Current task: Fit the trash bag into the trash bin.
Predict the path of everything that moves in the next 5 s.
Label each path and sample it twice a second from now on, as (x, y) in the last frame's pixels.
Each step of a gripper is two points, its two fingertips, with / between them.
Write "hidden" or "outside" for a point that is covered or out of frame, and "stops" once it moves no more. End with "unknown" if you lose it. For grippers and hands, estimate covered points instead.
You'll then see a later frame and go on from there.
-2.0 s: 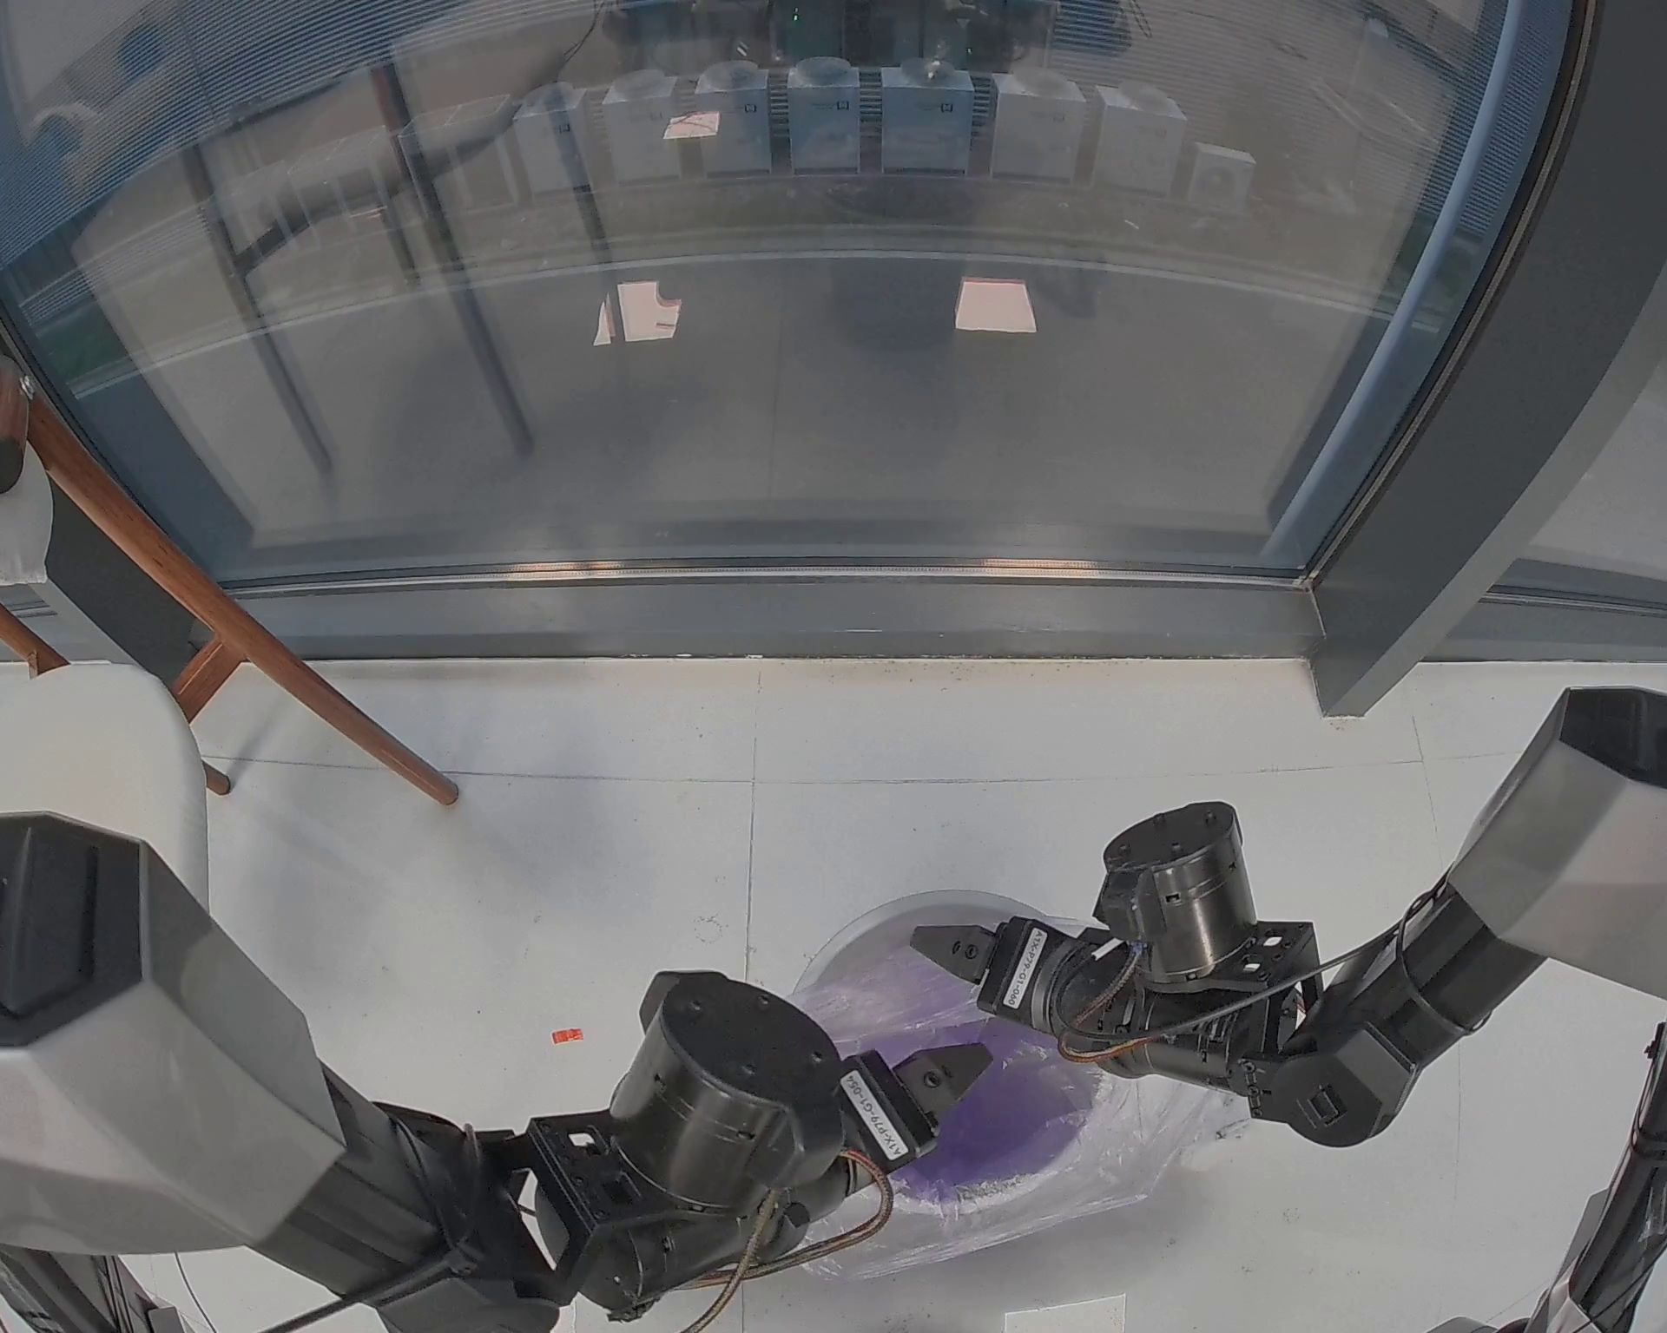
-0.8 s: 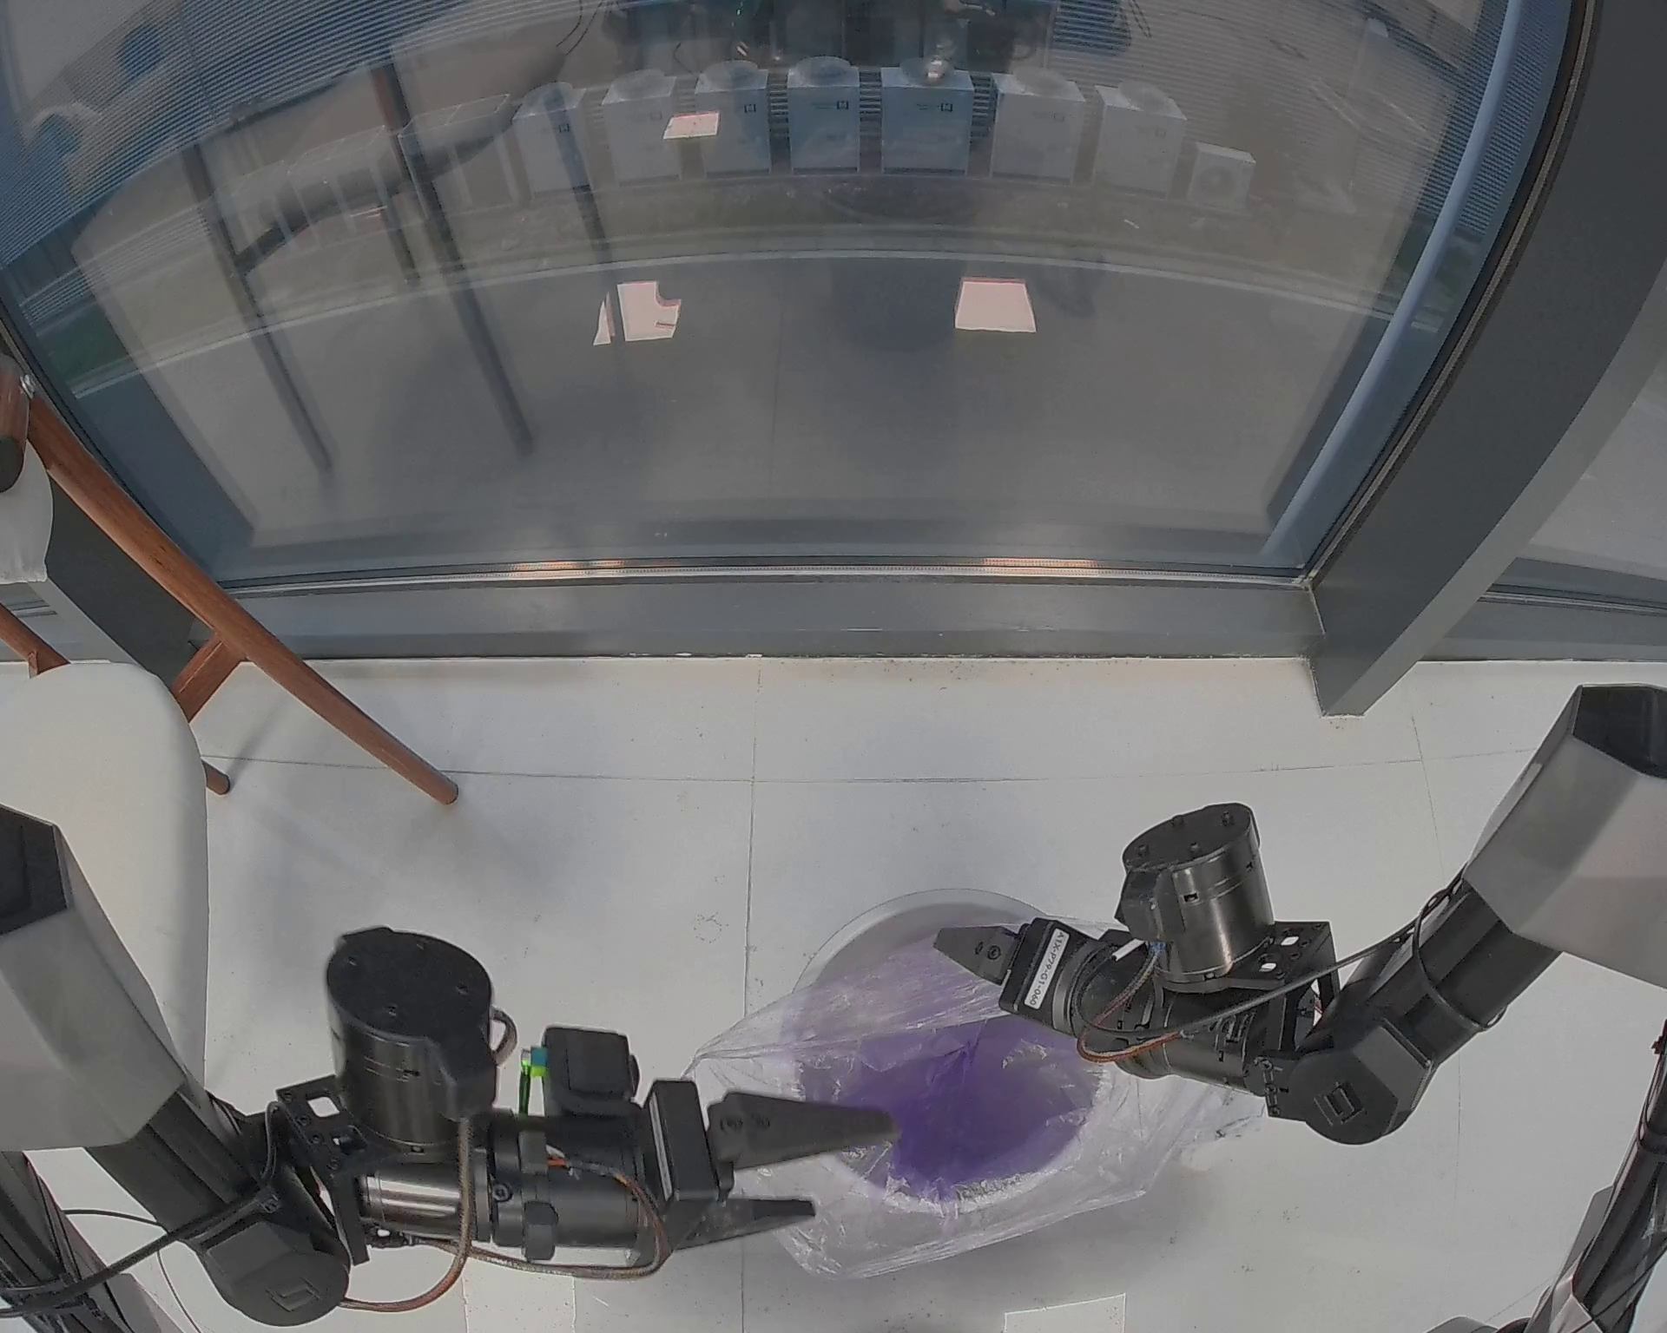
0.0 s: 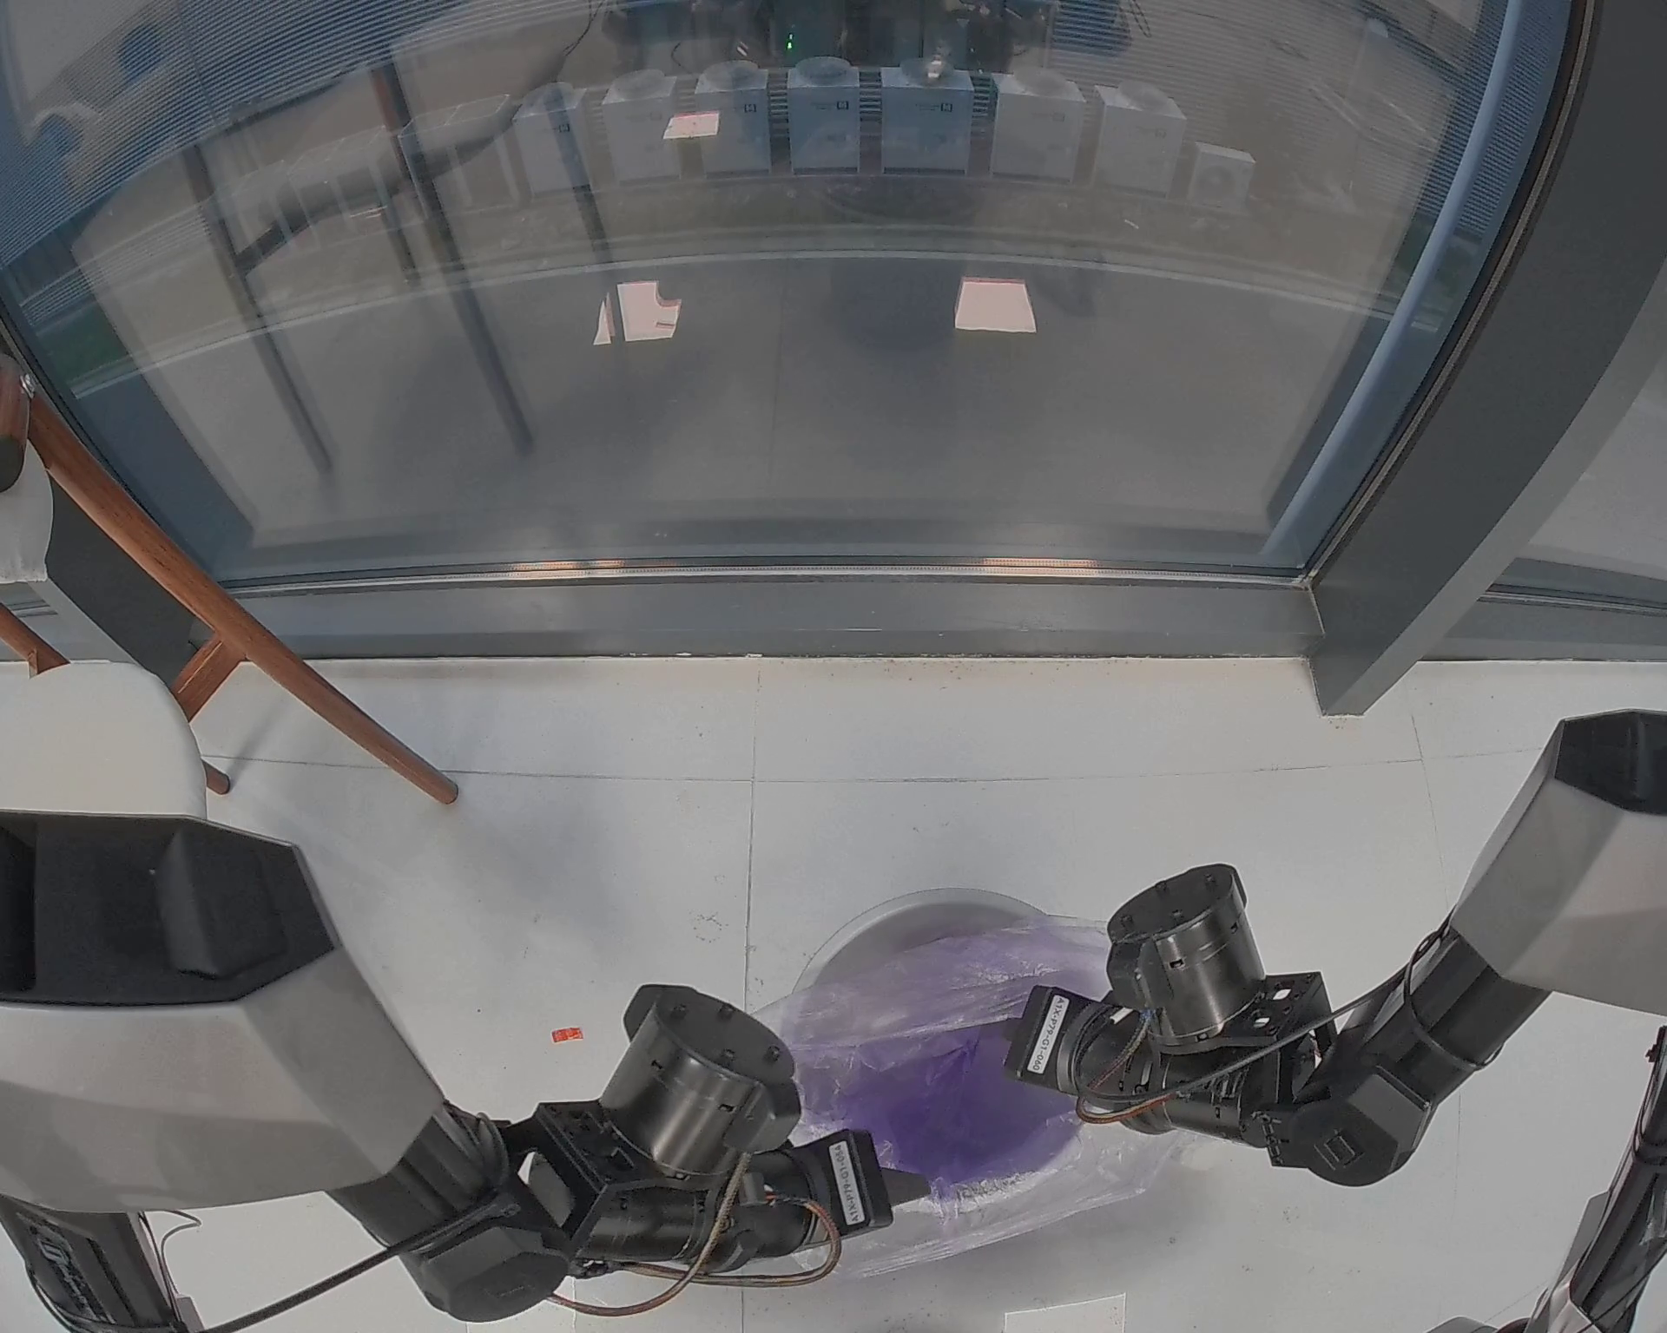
purple translucent trash bag: (956, 1093) (956, 1093) (953, 1083) (951, 1070) (956, 1057) stops
robot's left gripper: (877, 1208)/(922, 1192) (939, 1111)/(945, 1108) (902, 1024)/(907, 1020) (826, 905)/(830, 901) (861, 885)/(865, 880) (970, 988)/(976, 984) (905, 961)/(910, 957) (884, 923)/(888, 919) (823, 870)/(827, 865) stops
robot's right gripper: (1008, 1030)/(1019, 1033) (1021, 1034)/(1027, 1035) (1035, 962)/(1040, 964) (1065, 890)/(1070, 892) (1058, 839)/(1062, 841) (1044, 853)/(1048, 856) (1043, 859)/(1047, 862) (1043, 857)/(1048, 860) (1044, 853)/(1048, 856) (1040, 843)/(1044, 846) (1031, 852)/(1034, 855)

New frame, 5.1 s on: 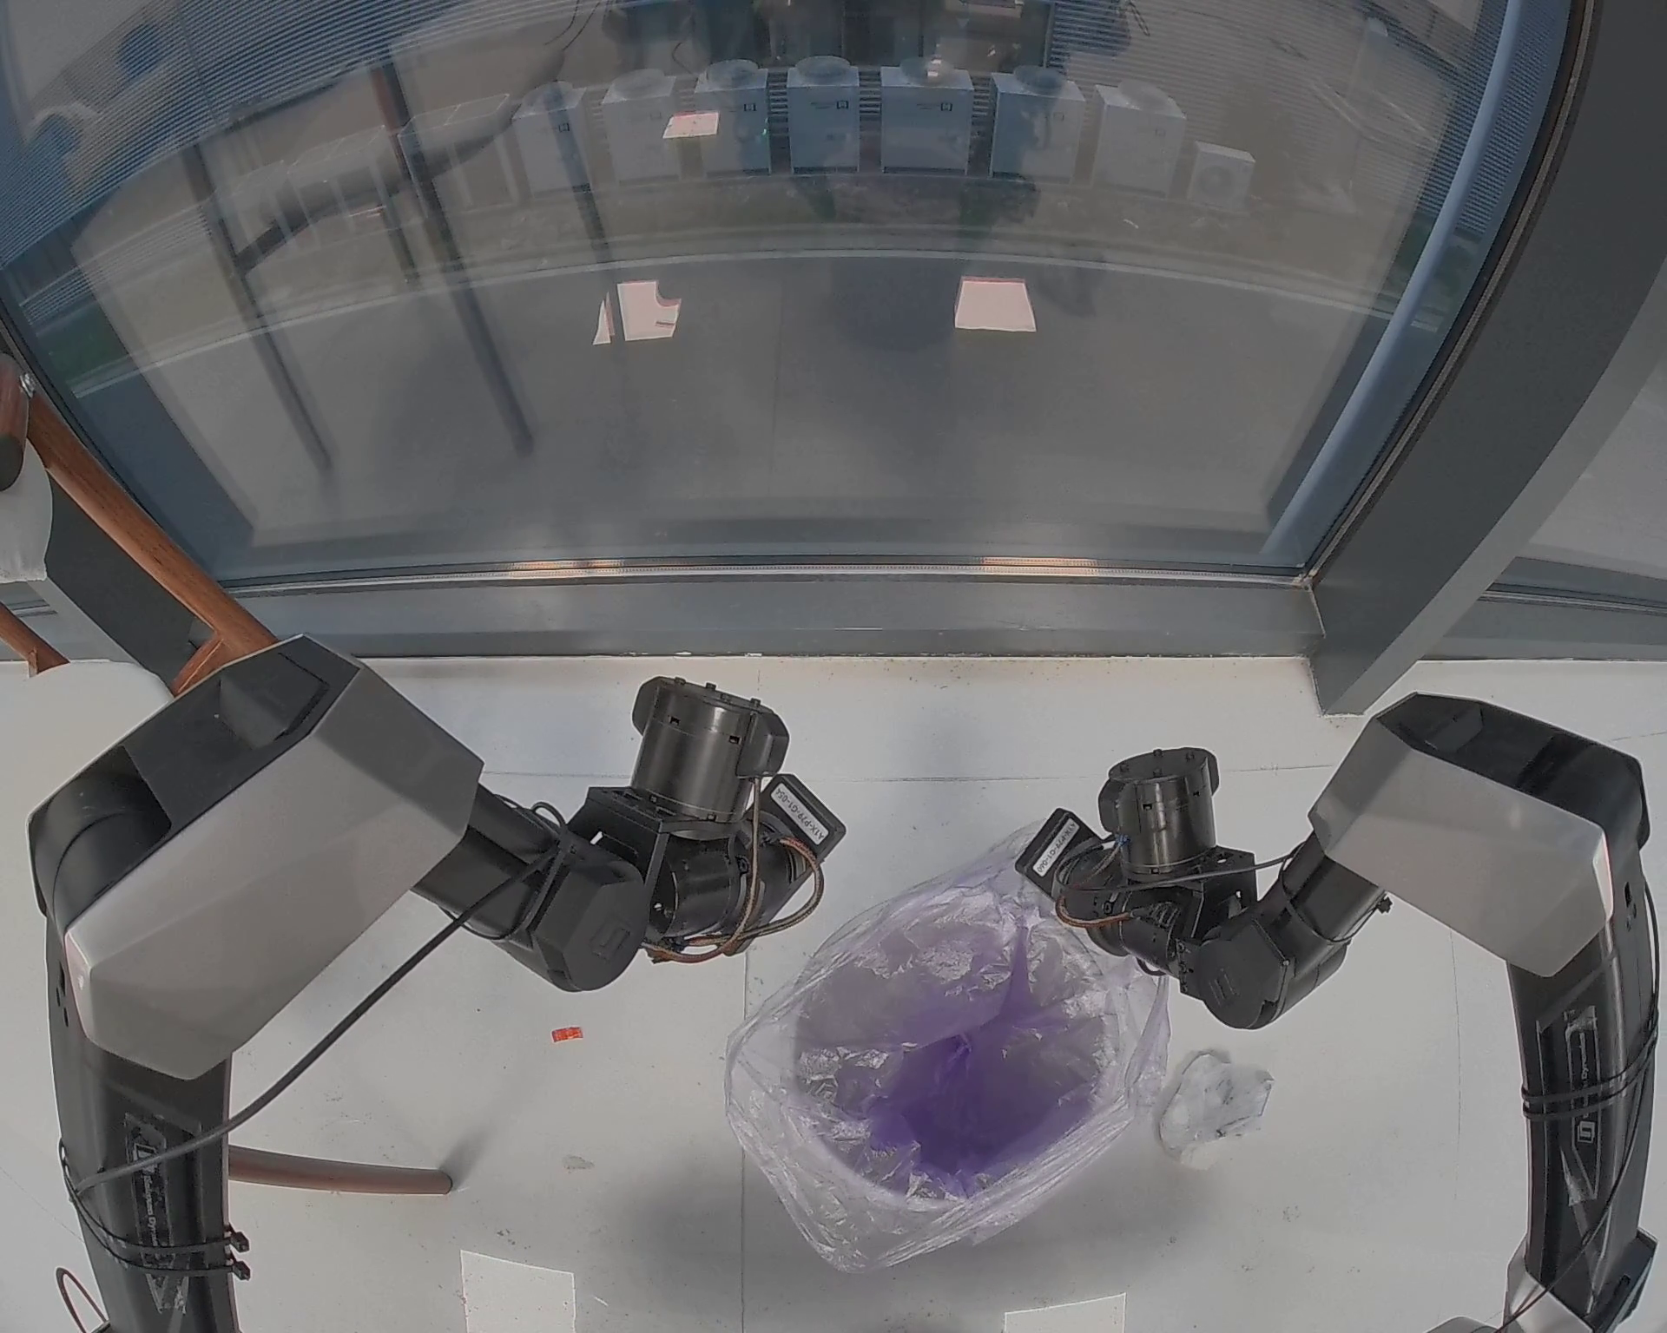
purple translucent trash bag: (951, 1054) (951, 1050) (951, 1047) (948, 1021) (940, 927) (940, 919) (935, 854) (932, 838) (929, 800) (927, 761) (927, 758)
crumpled white paper: (1211, 1104) (1211, 1104) (1211, 1104) (1209, 1083) (1201, 1015) (1201, 1010) (1195, 966) (1192, 955) (1189, 929) (1185, 904) (1188, 896)
robot's left gripper: (816, 860)/(820, 855) (786, 813)/(790, 808) (682, 735)/(685, 729) (529, 741)/(530, 734) (522, 754)/(526, 727) (512, 799)/(531, 666) (512, 820)/(534, 690) (513, 830)/(536, 701) (522, 838)/(545, 709) stops
robot's right gripper: (1031, 854)/(1035, 857) (1062, 886)/(1066, 889) (1109, 814)/(1123, 836) (1253, 730)/(1312, 822) (1207, 820)/(1285, 875) (1249, 901)/(1332, 935) (1226, 913)/(1308, 946) (1202, 885)/(1285, 915) (1188, 881)/(1273, 905) (1168, 840)/(1250, 864) (1157, 898)/(1226, 916)

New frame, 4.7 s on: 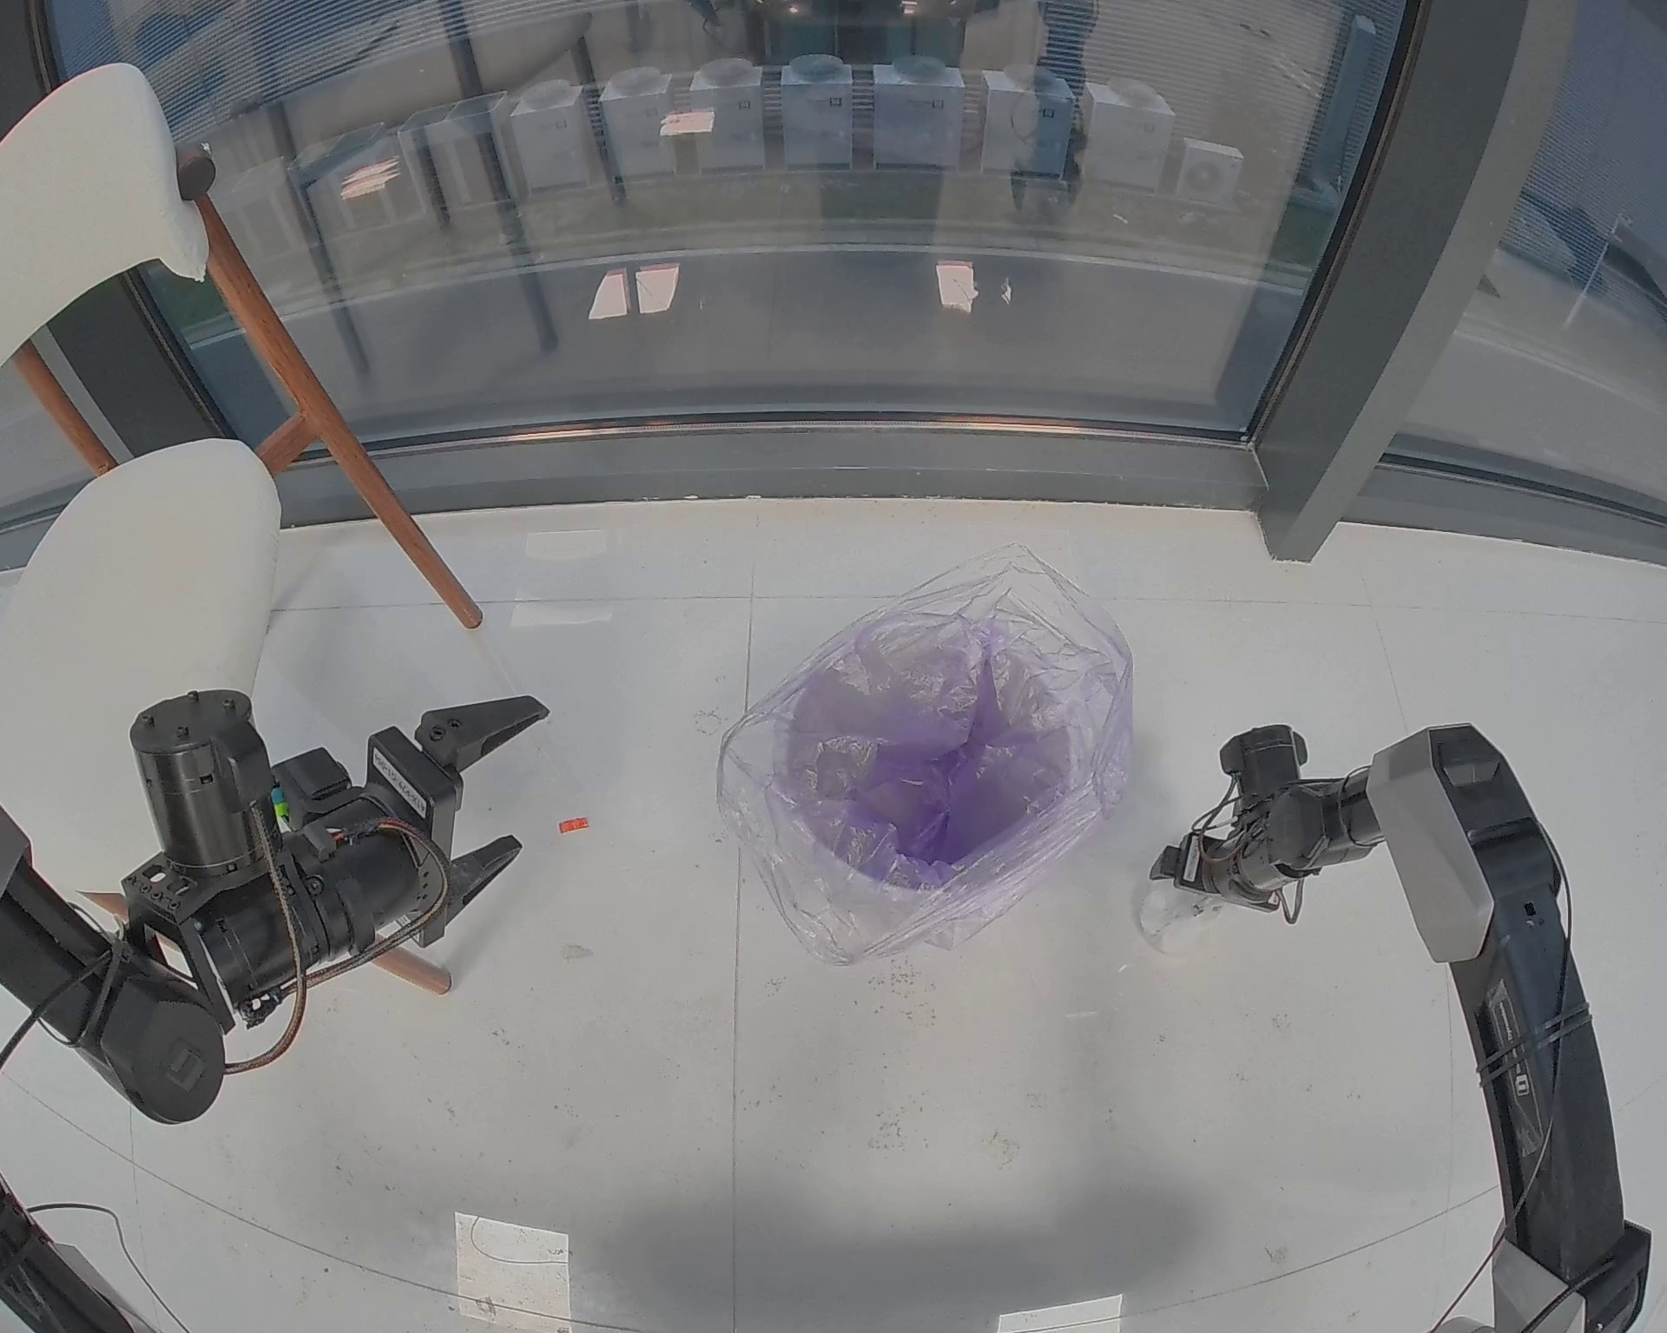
crumpled white paper: (1185, 901) (1190, 893) (1216, 666) (1082, 641) (971, 679) (958, 697) (955, 754) (922, 828) stops
robot's left gripper: (516, 843)/(540, 715) (513, 843)/(538, 715) (511, 839)/(536, 711) (509, 838)/(538, 714) (508, 838)/(537, 714) (511, 839)/(539, 715) (513, 846)/(543, 724) (446, 813)/(465, 685) (302, 780)/(315, 662) (210, 893)/(245, 843) (115, 1099)/(209, 1132)
robot's right gripper: (1157, 877)/(1239, 899) (1186, 885)/(1204, 890) (1207, 669)/(1224, 676) (1072, 663)/(1094, 667) (953, 694)/(973, 697) (947, 710)/(965, 713) (933, 748)/(976, 753) (933, 648)/(1040, 672) (1276, 540)/(1374, 588) (1546, 746)/(1623, 764) (1594, 1039)/outside

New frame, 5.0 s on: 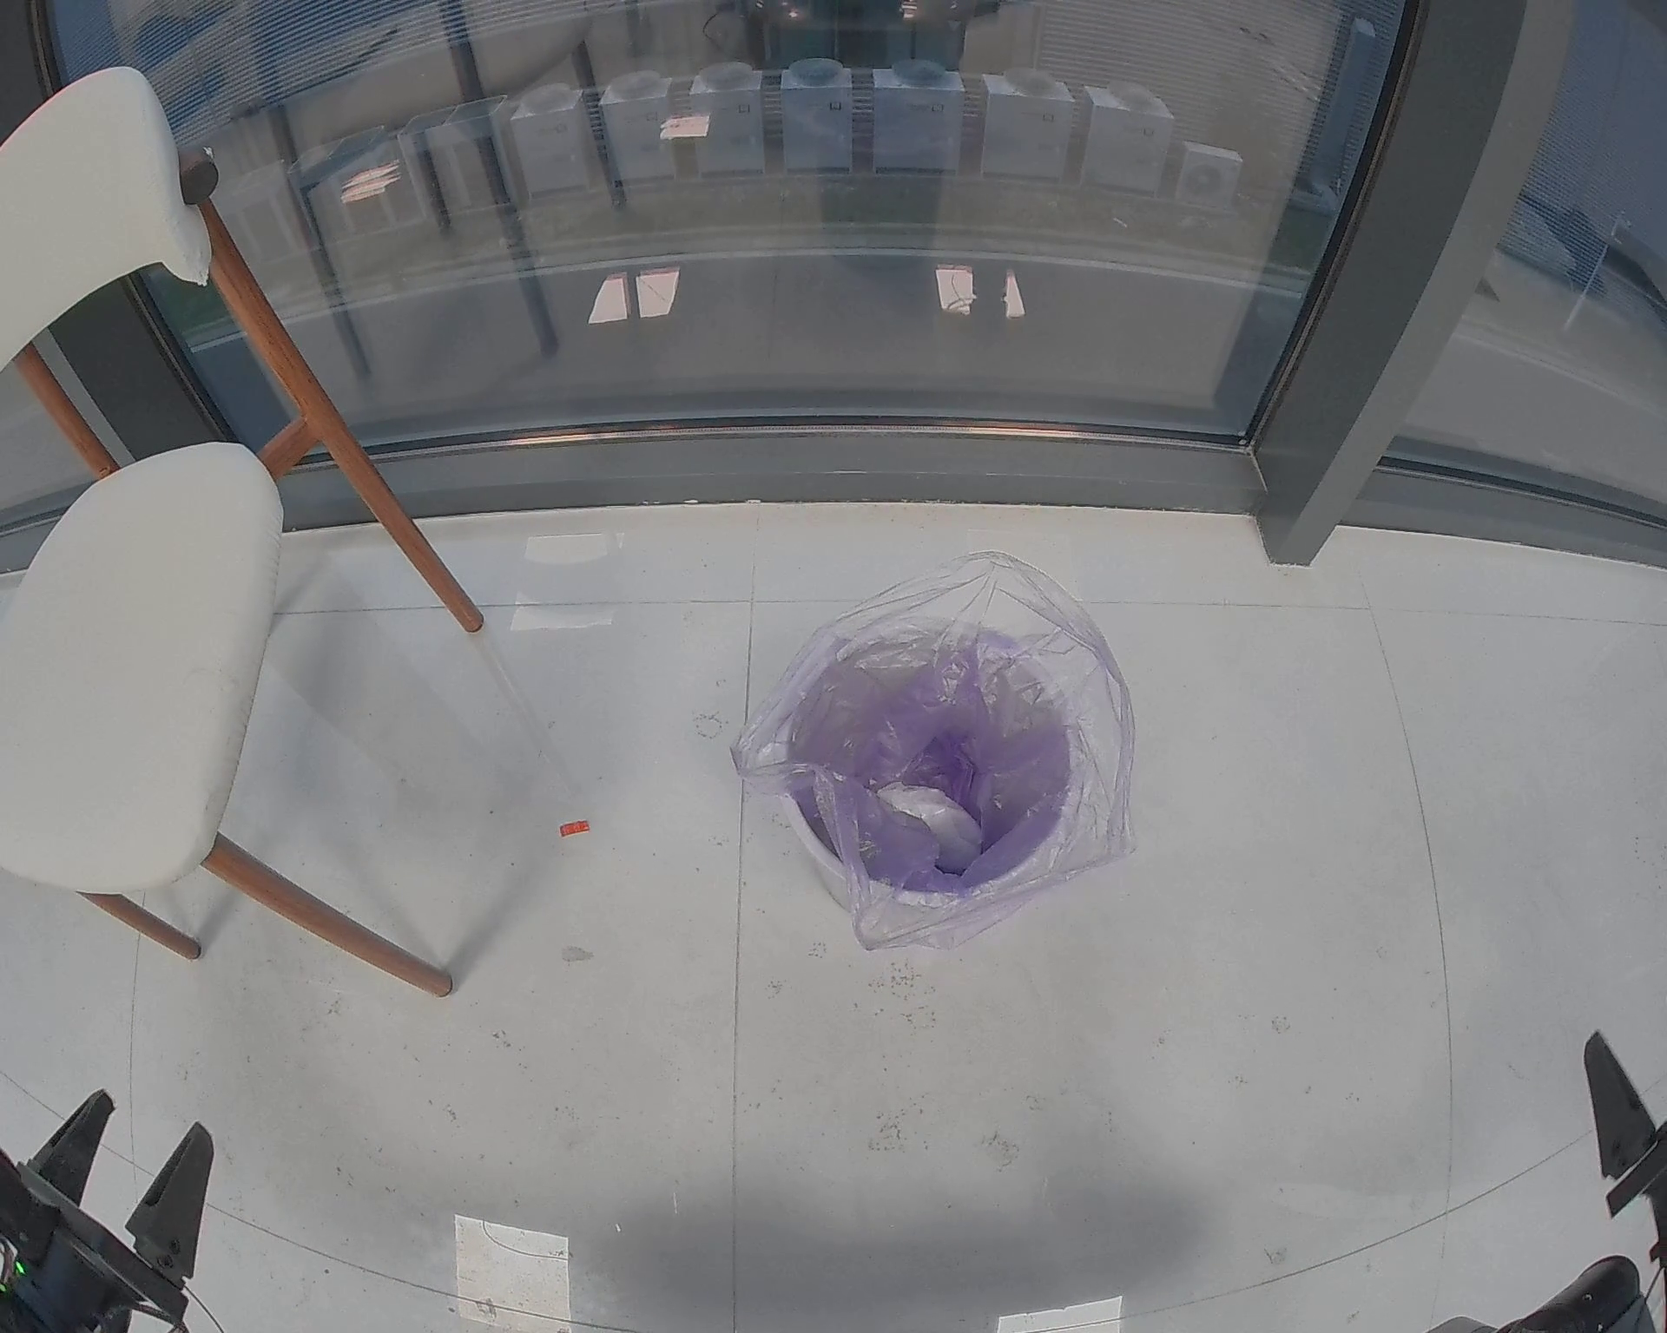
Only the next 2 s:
robot's left gripper: (115, 1099)/(209, 1132) (133, 1142)/(254, 1237) (50, 1124)/(158, 1157) (86, 1129)/(204, 1187) (92, 1130)/(211, 1192)
robot's right gripper: (1594, 1039)/outside (1580, 1100)/(1663, 1051) stops

